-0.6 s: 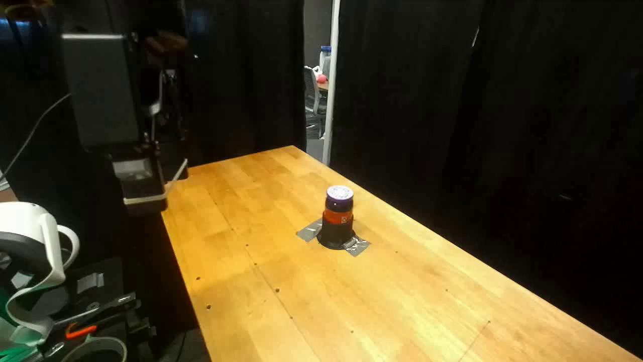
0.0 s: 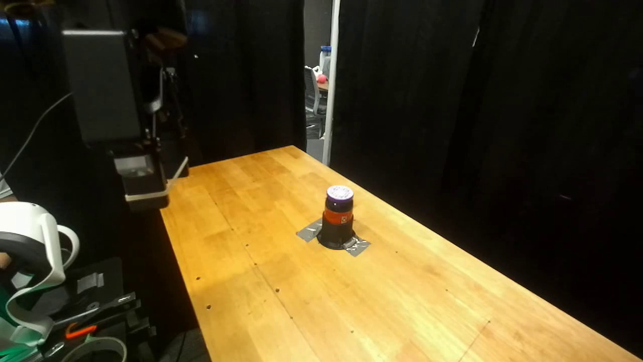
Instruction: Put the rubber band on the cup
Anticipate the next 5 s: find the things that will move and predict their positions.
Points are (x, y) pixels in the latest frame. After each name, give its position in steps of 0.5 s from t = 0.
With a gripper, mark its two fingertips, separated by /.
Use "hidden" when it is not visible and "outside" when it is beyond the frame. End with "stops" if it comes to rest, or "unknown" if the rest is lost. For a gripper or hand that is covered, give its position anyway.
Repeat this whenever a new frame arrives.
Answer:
thin rubber band: (158, 182) (225, 172) (292, 163) (347, 159) (355, 180) (355, 195) (345, 196) (336, 201) (333, 210) stops
gripper: (157, 208)/(179, 180) (264, 146)/(243, 142) (334, 147)/(309, 139) (363, 173)/(340, 161) (367, 192)/(346, 176) (363, 210)/(344, 193) (352, 211)/(333, 193) (342, 213)/(323, 195) (336, 223)/(319, 203) (333, 224)/(318, 205) (321, 221)/(315, 214)

